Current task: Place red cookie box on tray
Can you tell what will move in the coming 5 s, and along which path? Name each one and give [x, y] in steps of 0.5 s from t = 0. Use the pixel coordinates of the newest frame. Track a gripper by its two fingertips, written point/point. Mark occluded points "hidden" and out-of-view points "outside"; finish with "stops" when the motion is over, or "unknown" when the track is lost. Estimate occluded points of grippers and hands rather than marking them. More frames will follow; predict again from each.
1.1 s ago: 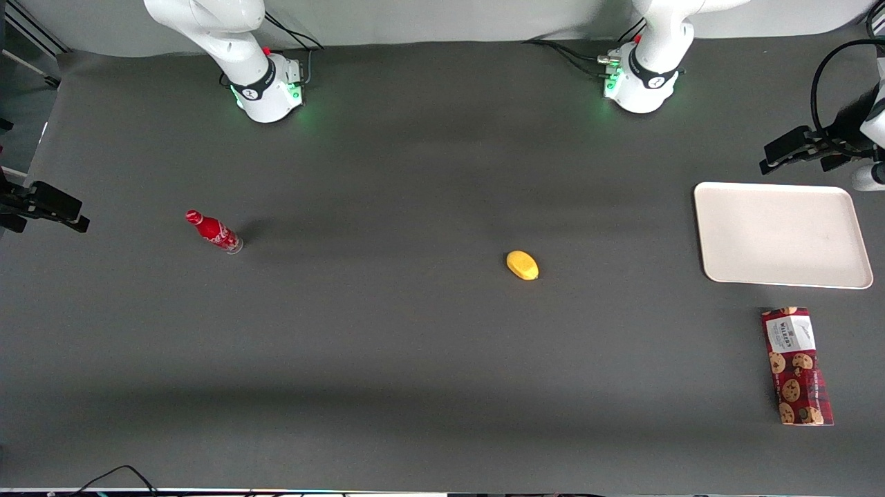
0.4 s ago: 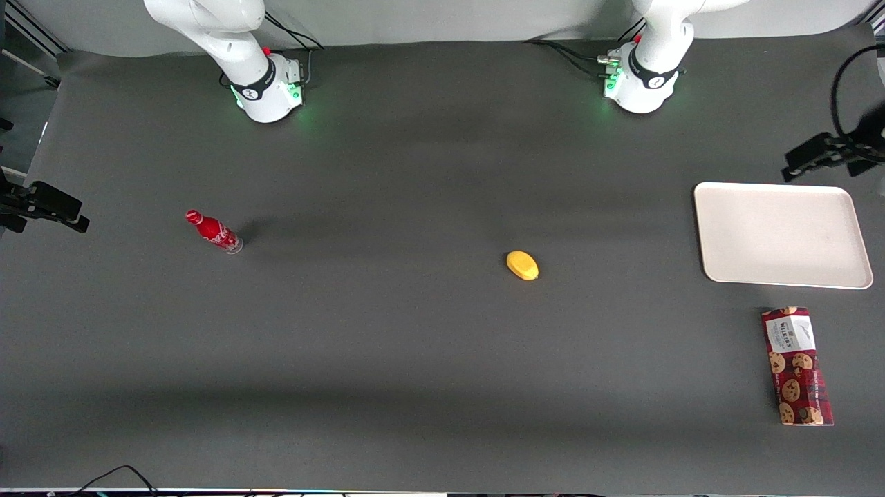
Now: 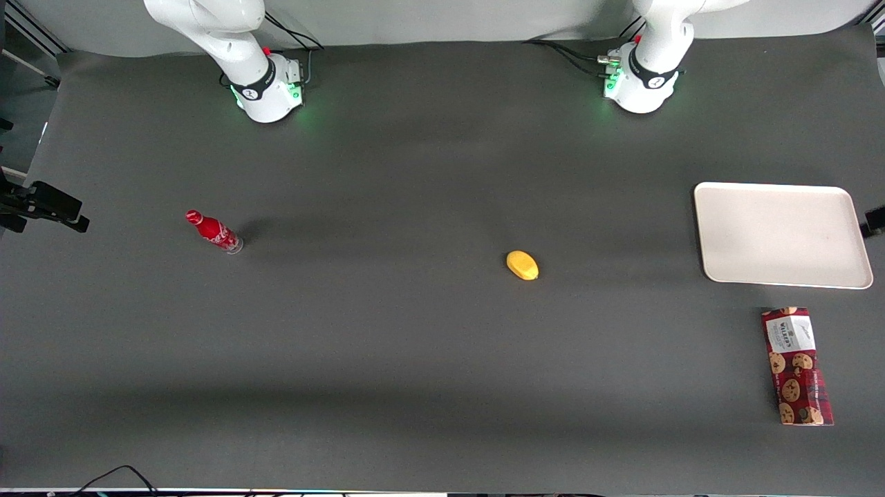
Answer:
red cookie box: [796, 366] [796, 366] [796, 366] [796, 366] [837, 350] [857, 342] hidden hidden [880, 211] [865, 221] [857, 226]
gripper: [863, 234]/outside [841, 325]/outside [791, 358]/[840, 367] [776, 364]/[802, 369] [793, 360]/[800, 362] outside outside outside [878, 211]/outside [853, 222]/[860, 222] [858, 229]/outside

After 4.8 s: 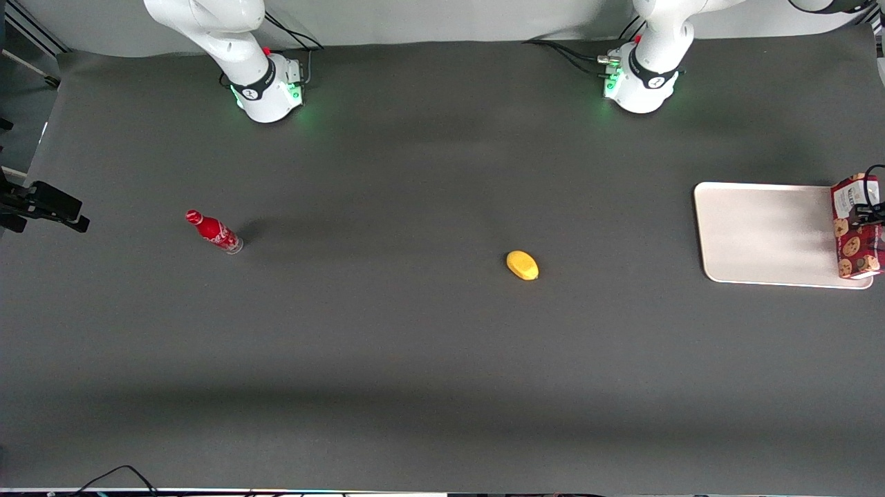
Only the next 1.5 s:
gripper: [852, 225]/[870, 227] outside outside [808, 164]/[871, 163]

